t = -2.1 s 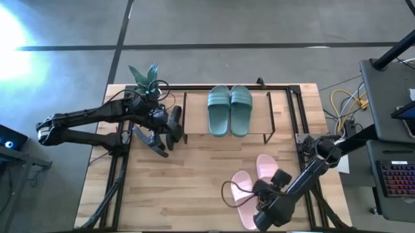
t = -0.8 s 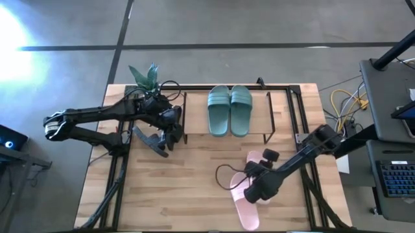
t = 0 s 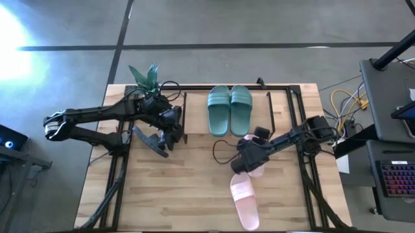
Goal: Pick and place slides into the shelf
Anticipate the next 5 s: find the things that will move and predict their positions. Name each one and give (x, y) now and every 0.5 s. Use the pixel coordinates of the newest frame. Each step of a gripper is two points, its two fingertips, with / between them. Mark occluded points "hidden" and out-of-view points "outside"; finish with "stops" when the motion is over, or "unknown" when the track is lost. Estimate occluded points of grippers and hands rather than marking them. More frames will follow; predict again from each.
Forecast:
pink slide: (254, 153) (252, 150) (252, 150) (252, 150) (252, 150) (252, 147) (253, 144) stops
robot's right gripper: (256, 140)/(256, 140) (253, 142)/(255, 137) (255, 145)/(257, 140) (253, 168)/(256, 167) (251, 181)/(251, 181) (250, 178)/(250, 178) (249, 168)/(249, 168) (252, 165)/(252, 165) (250, 185)/(250, 185) (244, 203)/(247, 196) (240, 200)/(242, 192)

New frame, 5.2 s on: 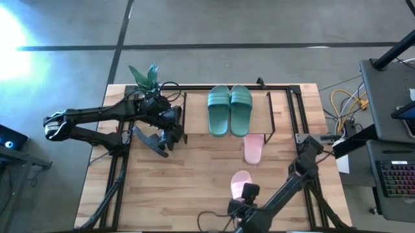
pink slide: (245, 200) (244, 199) (234, 187) (230, 166) (232, 161) (232, 161) (235, 162) (237, 162) (237, 162) (234, 158) (230, 150)
robot's right gripper: (242, 202)/(244, 194) (244, 189)/(244, 183) (231, 174)/(231, 174) (231, 151)/(231, 151) (233, 147)/(233, 147) (233, 150)/(234, 145) (234, 156)/(240, 152) (241, 175)/(246, 171) (255, 202)/(255, 202) (248, 186)/(248, 186) (237, 173)/(237, 173)

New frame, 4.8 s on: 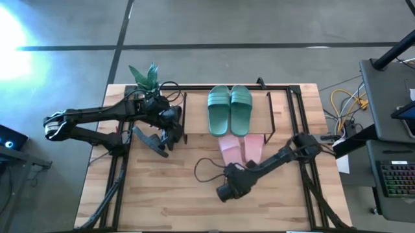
pink slide: (231, 153) (228, 146) (228, 146) (229, 146) (233, 145) (237, 143) stops
robot's right gripper: (241, 178)/(241, 178) (232, 175)/(232, 175) (213, 164)/(213, 164) (212, 153)/(212, 153) (225, 149)/(225, 149) (228, 149)/(228, 149) (231, 148)/(231, 148) (218, 156)/(218, 156) (233, 160)/(233, 160) (241, 163)/(241, 163) (236, 159)/(236, 159)

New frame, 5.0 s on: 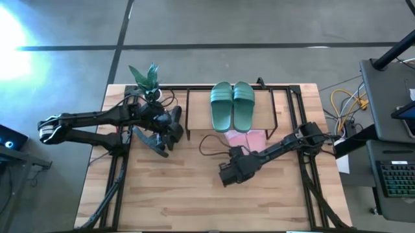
robot's left gripper: (175, 131)/(175, 131) (175, 131)/(175, 131) (175, 131)/(175, 131) (175, 131)/(175, 131) (175, 131)/(175, 131) (174, 131)/(174, 131) (173, 132)/(173, 132) (173, 132)/(173, 132) (174, 132)/(174, 132) (170, 134)/(170, 134) (150, 122)/(150, 122)
robot's right gripper: (236, 159)/(236, 159) (223, 158)/(223, 158) (238, 159)/(238, 159) (243, 161)/(243, 161) (241, 160)/(241, 160) (232, 159)/(232, 159) (234, 157)/(234, 157) (231, 158)/(231, 158) (221, 158)/(221, 158) (214, 158)/(214, 158) (211, 154)/(211, 154)

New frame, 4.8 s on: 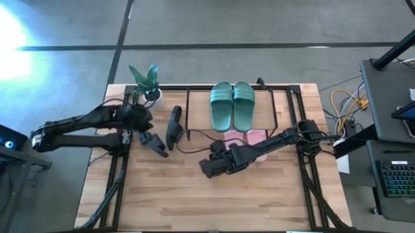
black slide: (151, 141) (151, 141) (152, 148) (156, 161) (156, 161) (157, 161) (162, 161) (184, 160) (198, 161) (199, 165) (201, 169)
robot's left gripper: (153, 125)/(153, 125) (150, 131)/(150, 131) (157, 145)/(157, 145) (157, 158)/(157, 158) (152, 158)/(152, 158) (155, 156)/(156, 159) (164, 163)/(166, 164) (189, 154)/(189, 154) (200, 163)/(201, 162) (200, 166)/(203, 164) (195, 172)/(198, 172)
robot's right gripper: (211, 155)/(211, 155) (211, 154)/(211, 154) (211, 154)/(211, 154) (211, 155)/(211, 155) (213, 162)/(213, 162) (212, 167)/(219, 164) (213, 173)/(220, 168) (233, 161)/(242, 161) (236, 162)/(245, 161) stops

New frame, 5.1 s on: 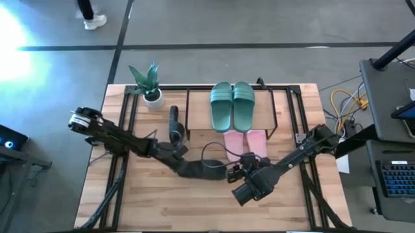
robot's left gripper: (195, 174)/(197, 175) (182, 164)/(183, 168) (182, 163)/(182, 163) (183, 161)/(183, 161) (182, 161)/(182, 161) (185, 162)/(185, 163) (184, 166)/(184, 166) (191, 179)/(191, 180) (200, 180)/(200, 180) (190, 172)/(190, 172) (176, 154)/(176, 155)
robot's right gripper: (236, 164)/(244, 161) (236, 165)/(244, 163) (223, 173)/(231, 170) (218, 180)/(225, 178) (212, 180)/(217, 179) (209, 170)/(214, 168) (211, 168)/(217, 166) (211, 167)/(217, 165) (215, 166)/(221, 164) (220, 166)/(226, 164) (221, 167)/(227, 165)

